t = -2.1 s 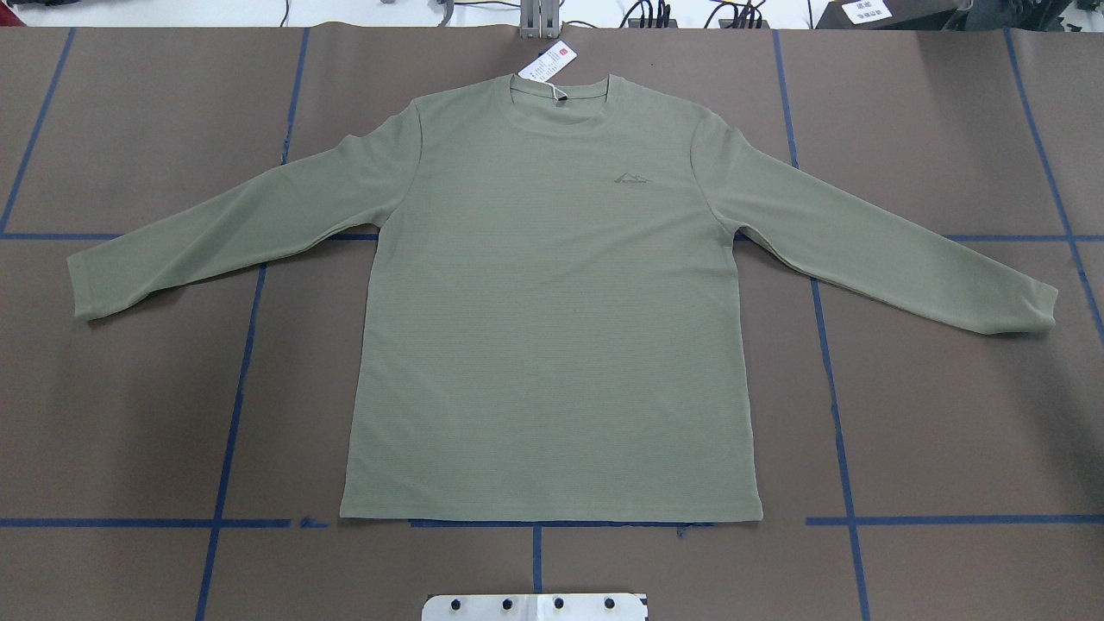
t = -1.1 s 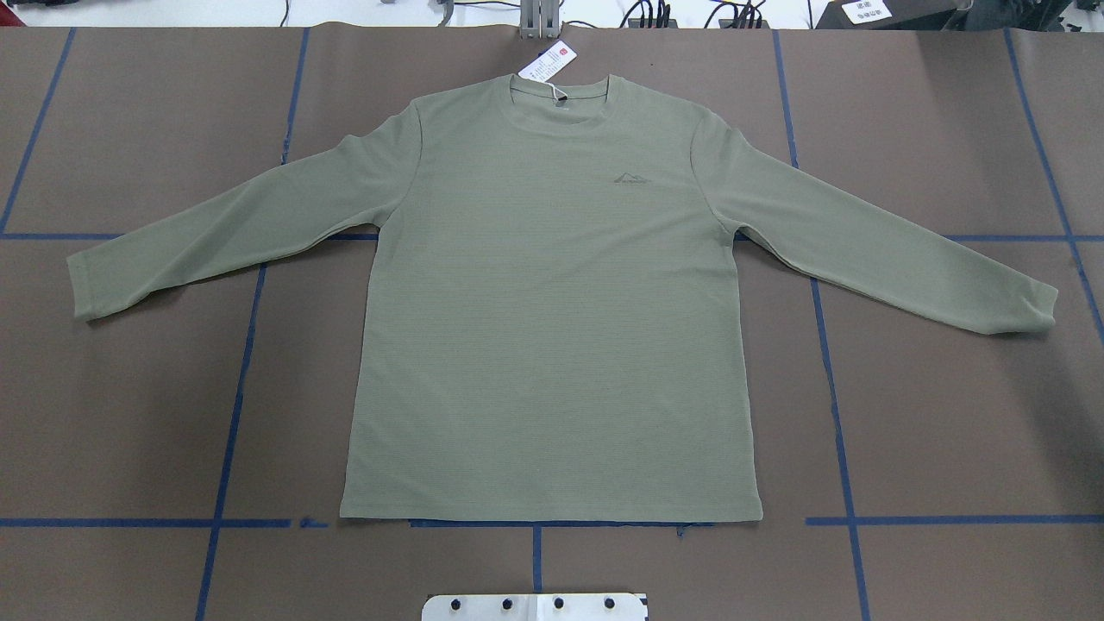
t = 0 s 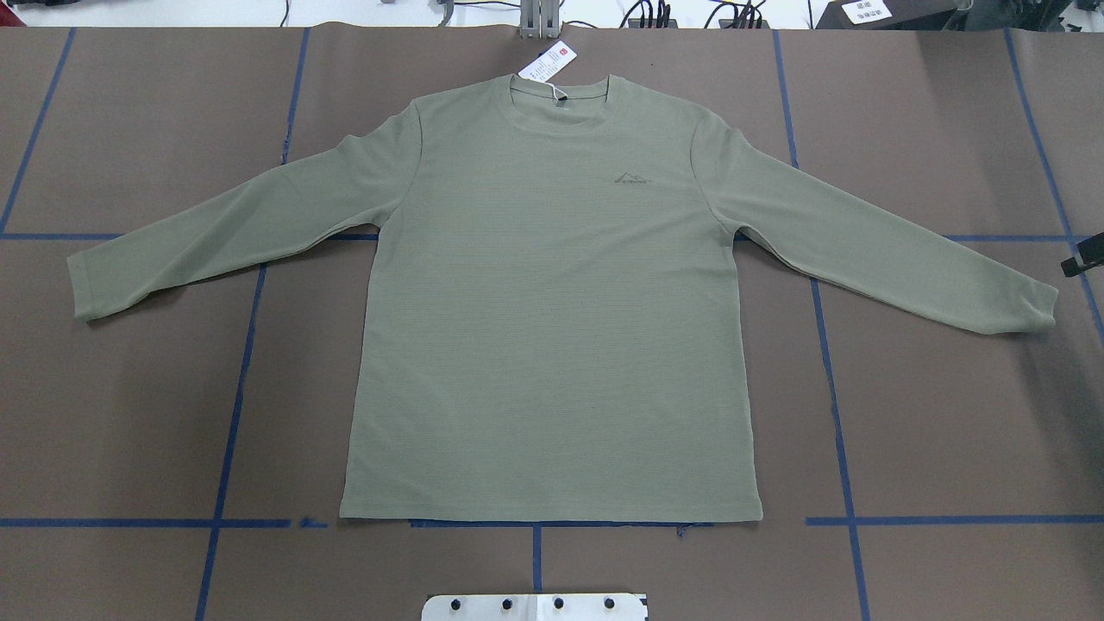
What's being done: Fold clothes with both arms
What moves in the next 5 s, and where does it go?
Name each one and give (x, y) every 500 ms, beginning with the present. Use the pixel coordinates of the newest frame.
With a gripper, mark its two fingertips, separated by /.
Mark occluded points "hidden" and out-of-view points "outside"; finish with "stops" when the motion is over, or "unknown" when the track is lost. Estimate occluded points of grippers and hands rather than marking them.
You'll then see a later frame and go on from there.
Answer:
olive green long-sleeve shirt: (557, 297) (557, 297) (557, 297) (557, 297) (557, 297) (557, 297) (554, 296) (544, 296) (527, 299) (512, 302) (512, 302)
robot's right gripper: (1066, 271)/outside (1035, 282)/(1083, 290) (1025, 276)/(1069, 284) (1029, 283)/(1069, 291) (1039, 290)/(1055, 293) (1034, 278)/(1036, 278) (1010, 237)/(1011, 237) (862, 202)/(863, 202) (559, 228)/(560, 228) (426, 193)/(427, 193) (388, 179)/(392, 180)

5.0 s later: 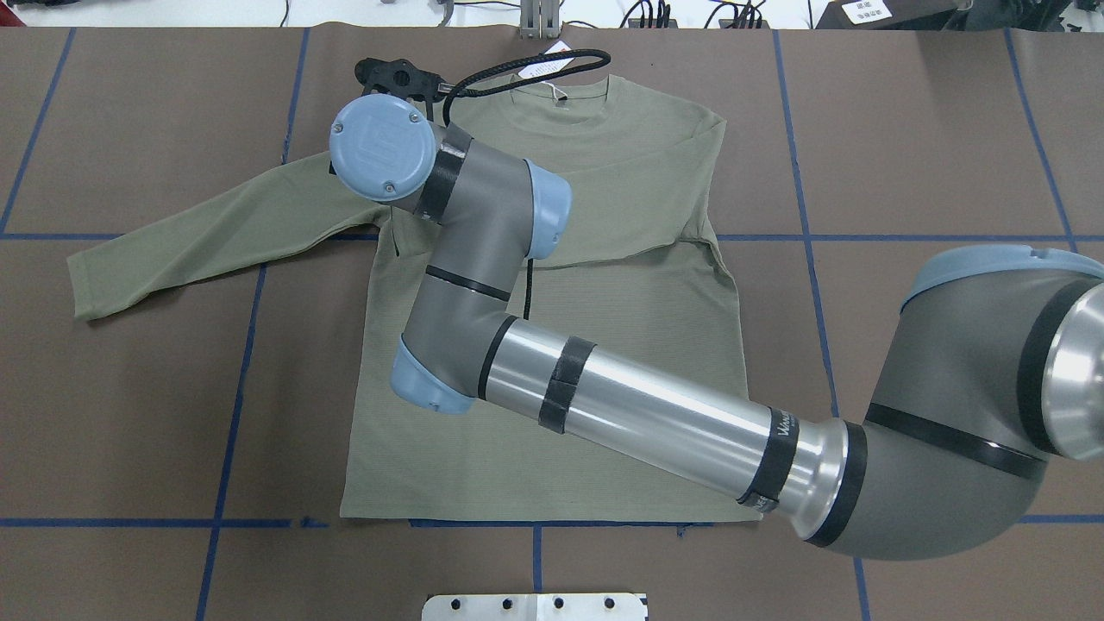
olive green long-sleeve shirt: (512, 302) (512, 302) (512, 302) (512, 302) (512, 302) (512, 302) (517, 301) (527, 301) (545, 304) stops
robot's left gripper: outside outside (6, 251)/(54, 247) (36, 266)/(78, 262) (57, 263)/(95, 262) (75, 264)/(88, 264) (106, 240)/(108, 240) (236, 181)/(238, 180) (472, 163)/(474, 161) (642, 144)/(644, 142) (687, 168)/(688, 166)
robot's right gripper: (389, 179)/(393, 180) (350, 178)/(406, 189) (464, 173)/(528, 195) (640, 149)/(700, 171) (691, 144)/(751, 165) (697, 145)/(757, 166) (718, 153)/(778, 173) (825, 165)/(883, 183) (895, 181)/(954, 198) (913, 194)/(971, 211) (918, 201)/(976, 217)

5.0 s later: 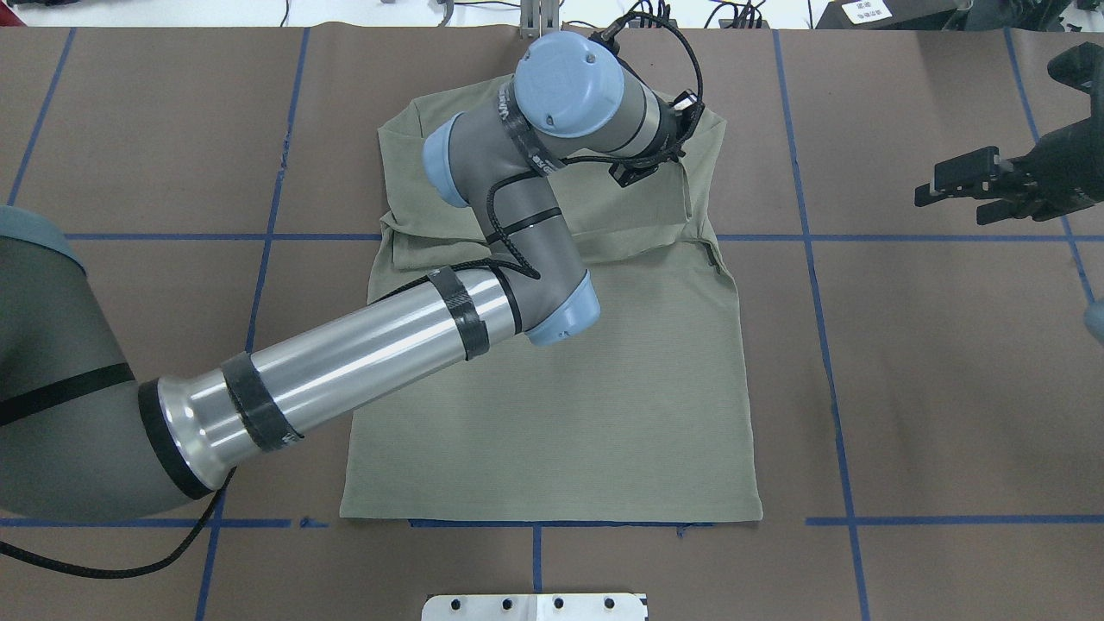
robot's left gripper: (686, 166)/(688, 165) (692, 203)/(719, 178) (622, 251)/(663, 216) (499, 269)/(540, 240) (481, 269)/(522, 241) (473, 271)/(515, 244) (471, 270)/(512, 243) (465, 266)/(506, 239) (462, 267)/(503, 240) (445, 281)/(485, 253) (394, 366)/(438, 340)
robot's right gripper: (918, 200)/(976, 217) (907, 205)/(964, 222) (812, 265)/(871, 288) (717, 358)/(777, 386) (696, 422)/(747, 455) (710, 457)/(752, 489) (727, 481)/(765, 509) (731, 500)/(767, 524) (746, 514)/(763, 526) (754, 524)/(755, 524) (745, 525)/(745, 525)

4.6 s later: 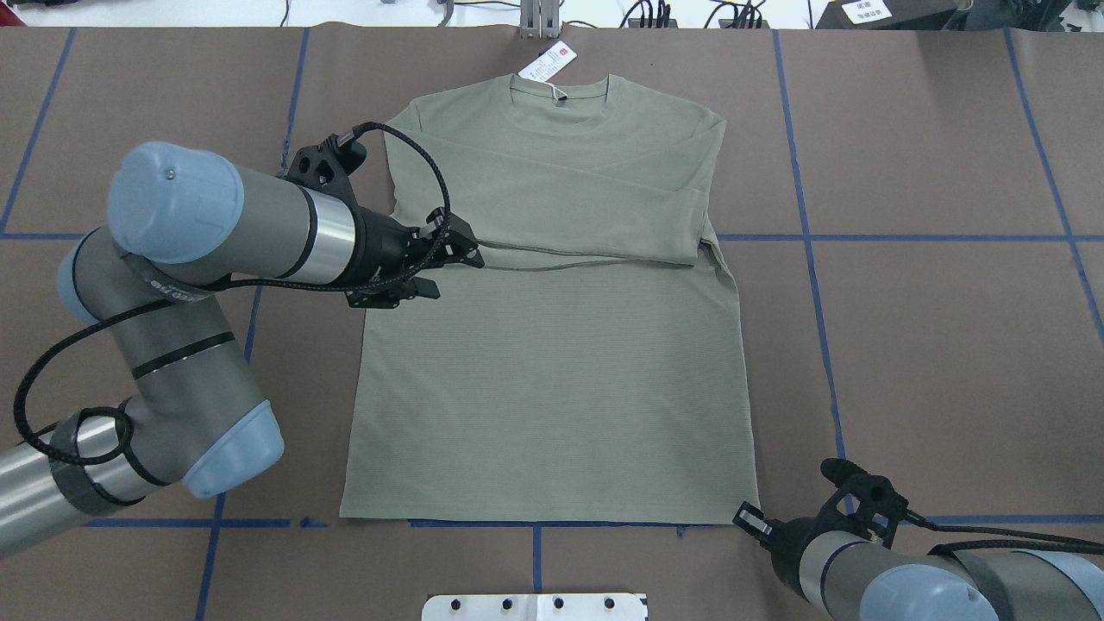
olive green long-sleeve shirt: (554, 307) (554, 307) (554, 307) (554, 307) (554, 307) (554, 307) (557, 320) (559, 323) (559, 310) (556, 264) (555, 231)
robot's left gripper: (441, 288)/(481, 260) (388, 378)/(432, 352) (350, 451)/(392, 432) (329, 508)/(368, 491) (325, 520)/(357, 507) (349, 514)/(350, 514) (354, 529)/(354, 529) (349, 562)/(349, 562) (359, 459)/(360, 459) (378, 290)/(378, 290) (355, 179)/(355, 179)
robot's right gripper: (753, 524)/(753, 524) (744, 524)/(745, 524) (745, 521)/(745, 521) (745, 518)/(745, 518) (745, 512)/(745, 512) (746, 509)/(747, 509) (757, 521)/(757, 521) (785, 550)/(785, 550) (786, 438)/(786, 438) (748, 280)/(748, 280) (751, 167)/(752, 167)

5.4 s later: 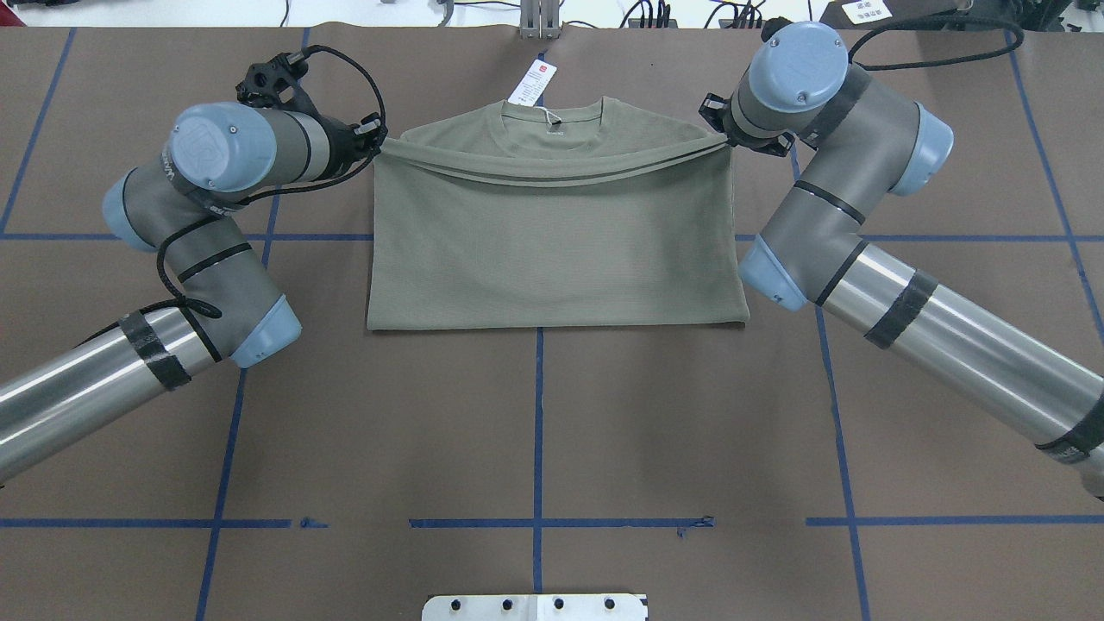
olive green long-sleeve shirt: (554, 219) (554, 216) (554, 216) (554, 216) (554, 216) (554, 216) (559, 220) (577, 236) (597, 254) (656, 340) (686, 399)
robot's left gripper: (374, 149)/(375, 149) (378, 149)/(378, 149) (380, 147)/(381, 147) (373, 148)/(390, 138) (380, 156)/(398, 145) (379, 158)/(397, 148) (380, 158)/(398, 147) (383, 156)/(402, 145) (408, 163)/(426, 151) (453, 211)/(471, 197) (456, 250)/(476, 234)
robot's right gripper: (733, 139)/(733, 139) (726, 135)/(727, 136) (721, 136)/(721, 136) (708, 132)/(729, 143) (729, 227)/(763, 249) (721, 275)/(754, 302) (725, 289)/(752, 312) (741, 304)/(743, 305) (788, 370)/(789, 370) (799, 523)/(801, 524) outside

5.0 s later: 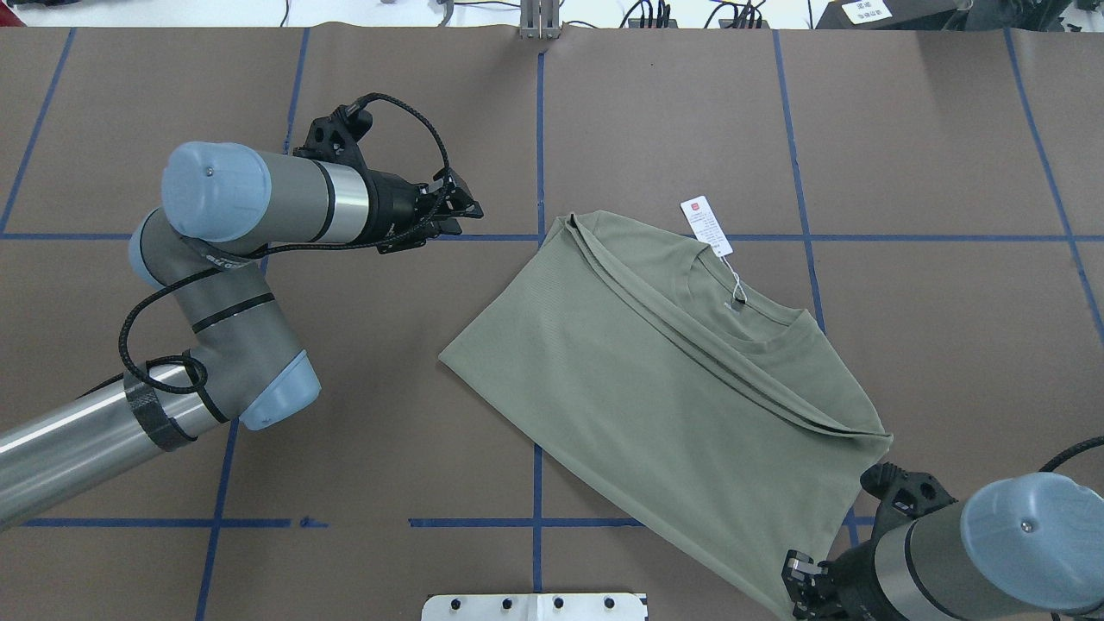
olive green long-sleeve shirt: (687, 398) (681, 419) (681, 419) (681, 419) (677, 417) (637, 387) (579, 334) (555, 296) (531, 259) stops
robot's left gripper: (457, 248)/(476, 232) (435, 321)/(465, 298) (437, 354)/(468, 332) (444, 366)/(471, 348) (452, 346)/(454, 346) (420, 289)/(421, 288) (412, 136)/(413, 135) (416, 70)/(417, 69) (415, 72)/(431, 59) (376, 126)/(401, 105) (357, 141)/(383, 121)
robot's right gripper: outside (780, 530)/(827, 566) (779, 444)/(840, 500) (779, 441)/(840, 497) (770, 439)/(830, 495) (759, 431)/(818, 487) (748, 410)/(805, 466) (738, 364)/(790, 421) (684, 333)/(733, 385) (610, 338)/(672, 362) (590, 377)/(655, 364)

